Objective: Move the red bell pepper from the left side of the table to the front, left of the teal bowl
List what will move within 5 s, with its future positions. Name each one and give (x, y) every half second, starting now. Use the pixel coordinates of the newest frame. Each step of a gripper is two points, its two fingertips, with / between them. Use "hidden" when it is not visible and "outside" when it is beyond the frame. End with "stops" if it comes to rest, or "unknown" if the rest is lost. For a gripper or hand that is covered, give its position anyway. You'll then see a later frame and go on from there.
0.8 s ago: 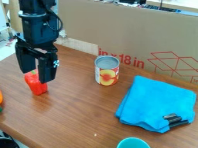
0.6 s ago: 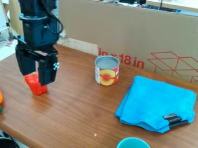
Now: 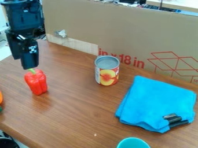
red bell pepper: (36, 82) (36, 82) (36, 82) (36, 82) (36, 82) (36, 82) (36, 82) (36, 82) (41, 86) (55, 98) (69, 109)
black robot gripper: (30, 67)/(20, 58) (23, 67)/(17, 58) (30, 69)/(25, 59) (37, 71)/(34, 61) (39, 73)/(37, 62) (33, 75)/(31, 65) (32, 75)/(30, 68) (32, 74)/(31, 71) (37, 78)/(37, 74) (51, 89)/(51, 85) (65, 100)/(65, 96)

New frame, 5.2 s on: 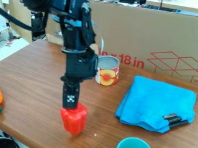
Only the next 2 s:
red bell pepper: (74, 118) (80, 125) (80, 128) (79, 129) (78, 129)
black robot gripper: (70, 108)/(70, 104) (76, 116)/(77, 112) (75, 120)/(76, 110) (47, 101)/(47, 90) (20, 82)/(19, 71)

